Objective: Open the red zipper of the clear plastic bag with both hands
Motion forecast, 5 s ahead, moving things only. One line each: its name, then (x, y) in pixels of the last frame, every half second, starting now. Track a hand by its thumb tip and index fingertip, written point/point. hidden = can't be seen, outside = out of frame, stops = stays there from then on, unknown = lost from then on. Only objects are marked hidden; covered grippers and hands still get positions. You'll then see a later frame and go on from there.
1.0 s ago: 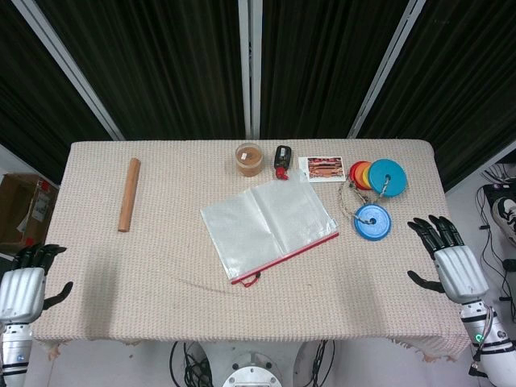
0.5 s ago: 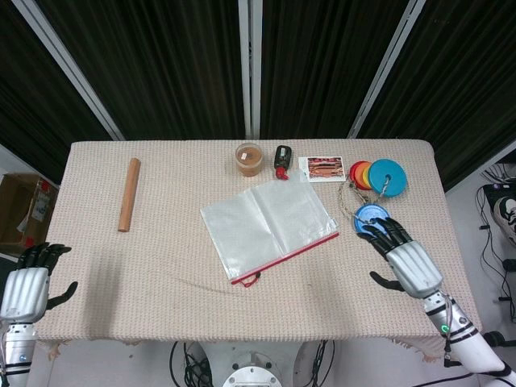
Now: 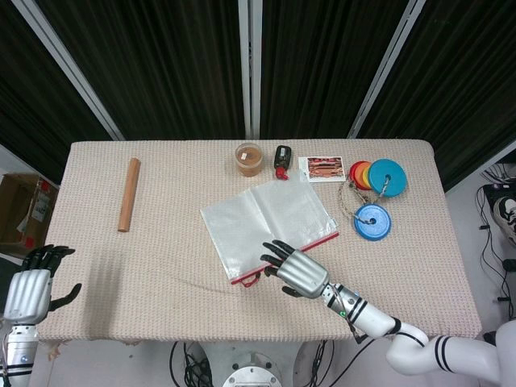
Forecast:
clear plastic bag with red zipper: (269, 225) (269, 225) (269, 225) (269, 225) (265, 220) (256, 217) (251, 217) (251, 217) (247, 218) (240, 219) (235, 221)
left robot hand: (80, 285)/(74, 251) (81, 285)/(76, 251) (81, 287)/(75, 253) (84, 286)/(78, 253) (139, 270)/(138, 235) (184, 249)/(185, 215) (198, 240)/(196, 215) (198, 239)/(198, 223) (192, 237)/(193, 230) (184, 235)/(185, 229) (178, 232)/(178, 226)
right robot hand: (283, 289)/(265, 273) (258, 285)/(245, 275) (247, 284)/(239, 278) (243, 281)/(237, 276) (228, 262)/(222, 257) (208, 240)/(201, 236) (200, 234)/(193, 228) (199, 234)/(192, 228) (205, 237)/(199, 231) (214, 240)/(207, 235) (224, 243)/(218, 240)

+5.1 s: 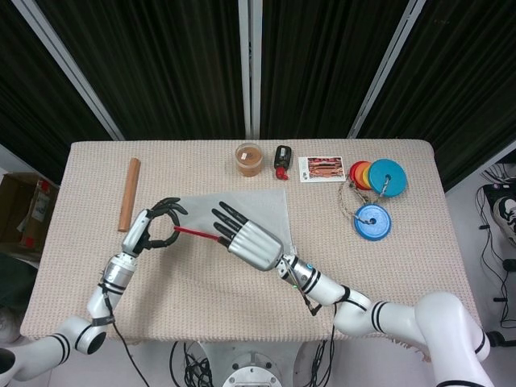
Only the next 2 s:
left robot hand: (177, 231)/(177, 226) (172, 227)/(172, 222) (169, 224)/(169, 219) (165, 225)/(164, 217) (136, 236)/(134, 199)
right robot hand: (225, 244)/(219, 240) (261, 257)/(254, 247) (299, 261)/(293, 250) (312, 262)/(305, 247) (341, 259)/(322, 216)

